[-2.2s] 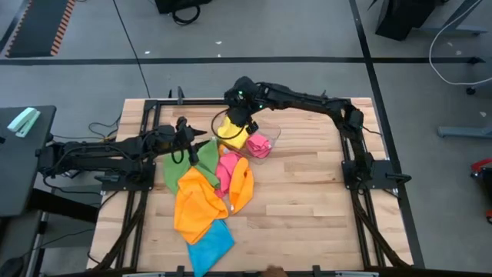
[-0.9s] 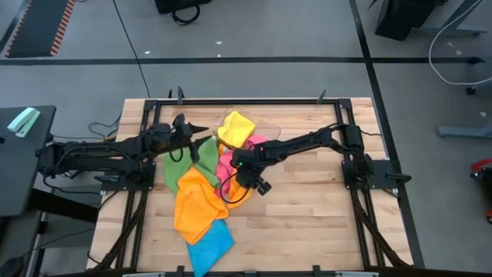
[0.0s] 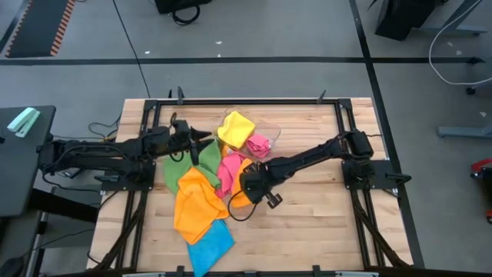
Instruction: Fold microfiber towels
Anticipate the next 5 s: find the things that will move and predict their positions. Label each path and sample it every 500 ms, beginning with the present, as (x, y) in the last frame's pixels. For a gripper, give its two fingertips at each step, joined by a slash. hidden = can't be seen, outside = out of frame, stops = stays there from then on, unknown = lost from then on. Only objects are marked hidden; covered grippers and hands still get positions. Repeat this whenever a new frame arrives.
orange microfiber towel: (241, 181) (255, 179) (271, 172) (288, 159) (295, 155) (292, 173) (292, 196) (292, 199) stops
pink microfiber towel: (230, 173) (237, 178) (243, 182) (247, 185) stops
green microfiber towel: (193, 165) (200, 167) stops
robot's left gripper: (213, 134)/(215, 140) (222, 156)/(223, 163) (224, 160)/(225, 167) (224, 157)/(225, 164) (224, 154)/(225, 161) stops
robot's right gripper: (257, 191)/(257, 191) (281, 196)/(280, 196) (284, 150)/(284, 149) (299, 142)/(299, 142) (303, 127)/(303, 127) (288, 203)/(287, 202) (298, 239)/(296, 234) (276, 236)/(273, 225) (271, 245)/(267, 235) (273, 241)/(271, 235) (273, 238)/(273, 237)

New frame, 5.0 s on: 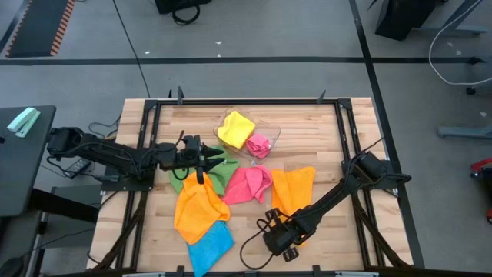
orange microfiber towel: (292, 200) (292, 200) (295, 202) (295, 203) (295, 203) (294, 204) (294, 203) (294, 202) (291, 203) (292, 211) (302, 232)
robot's left gripper: (224, 152)/(225, 159) (225, 158)/(225, 166) (248, 167)/(248, 177) (280, 175)/(280, 187) (290, 183)/(290, 197) (291, 178)/(292, 188) (286, 183)/(287, 191) (273, 189)/(273, 195) (266, 193)/(266, 193) (268, 207)/(268, 208) (264, 226)/(263, 227)
robot's right gripper: (273, 238)/(273, 237) (285, 233)/(284, 233) (299, 211)/(299, 210) (298, 198)/(298, 198) (293, 187)/(293, 186) (288, 186)/(288, 186) (291, 184)/(291, 184) (291, 184)/(291, 184) (296, 191)/(296, 191) (315, 211)/(315, 211) (330, 219)/(330, 219)

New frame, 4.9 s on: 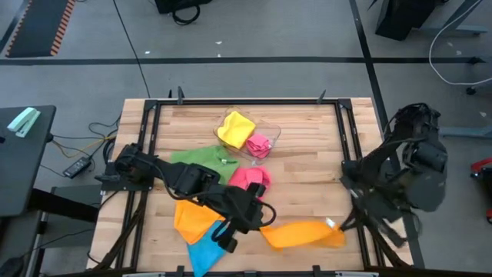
orange microfiber towel: (303, 235) (298, 224) (294, 213) (289, 202) (289, 206) (291, 206) stops
robot's left gripper: (266, 228)/(266, 230) (256, 197)/(256, 199) (249, 188)/(249, 190) (256, 189)/(256, 189) (267, 206)/(267, 207) (278, 222)/(278, 223) (283, 235)/(283, 236) (284, 238)/(284, 240) (279, 241)/(277, 250) (269, 228)/(265, 239) (261, 214)/(257, 223)
robot's right gripper: (338, 231)/(337, 230) (313, 170)/(313, 170) (298, 159)/(298, 159) (298, 145)/(298, 145) (299, 164)/(299, 163) (310, 177)/(310, 177) (315, 185)/(315, 185) (319, 190)/(317, 187) (326, 206)/(322, 198) (305, 208)/(303, 202) (293, 217)/(291, 210)

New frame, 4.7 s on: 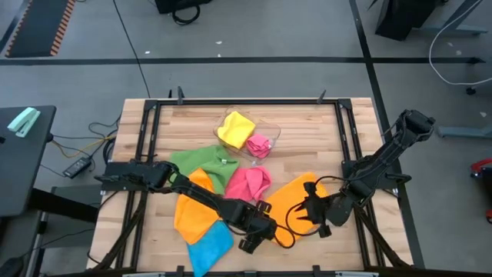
robot's left gripper: (266, 226)/(262, 236) (263, 212)/(257, 220) (267, 211)/(261, 218) (265, 214)/(263, 217) (263, 212)/(263, 213) (253, 211)/(253, 213) (253, 211)/(252, 215) (246, 210)/(244, 215) (238, 211)/(236, 215) (231, 203)/(230, 207) (223, 197)/(223, 200)
robot's right gripper: (297, 218)/(295, 211) (292, 215)/(291, 208) (292, 213)/(292, 206) (293, 212)/(292, 205) (293, 212)/(292, 205) (293, 212)/(293, 205) (288, 224)/(288, 216) (276, 248)/(274, 236) (278, 251)/(276, 238) (281, 245)/(280, 232) (270, 249)/(270, 237)

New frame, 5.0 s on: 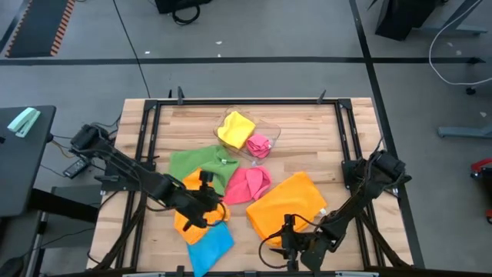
orange microfiber towel: (287, 209) (287, 209) (287, 209) (287, 208) (288, 205) (288, 201) (287, 200) (291, 199) (295, 199) (295, 190) (295, 142)
robot's left gripper: (223, 197)/(223, 200) (221, 195)/(221, 198) (225, 196)/(225, 199) (242, 207)/(241, 213) (258, 209)/(257, 221) (266, 192)/(267, 206) (264, 193)/(264, 206) (261, 194)/(260, 198) (268, 195)/(268, 196) (277, 172)/(277, 173) (278, 154)/(278, 155)
robot's right gripper: (270, 249)/(270, 237) (270, 246)/(270, 235) (271, 242)/(271, 242) (279, 239)/(279, 238) (284, 217)/(284, 216) (284, 202)/(284, 201) (282, 193)/(282, 192) (286, 192)/(286, 191) (306, 199)/(306, 199) (311, 174)/(311, 174) (309, 148)/(309, 147)

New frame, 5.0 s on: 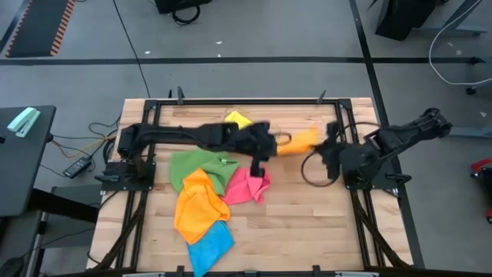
orange microfiber towel: (295, 142) (294, 178) (294, 200) (296, 209) (298, 208) (298, 205) stops
robot's left gripper: (278, 154)/(278, 155) (276, 206)/(275, 208) (274, 229)/(274, 230) (271, 242)/(271, 244) (281, 216)/(281, 217) (284, 196)/(283, 197) (283, 191)/(282, 192) (282, 184)/(281, 189) (285, 188)/(283, 197) (278, 201)/(273, 207) (280, 195)/(272, 197)
robot's right gripper: (309, 148)/(309, 147) (307, 197)/(307, 197) (306, 226)/(306, 225) (313, 248)/(313, 247) (316, 220)/(316, 219) (317, 204)/(317, 204) (314, 196)/(314, 195) (315, 196)/(315, 191) (317, 193)/(318, 184) (314, 207)/(313, 199) (307, 207)/(307, 201)

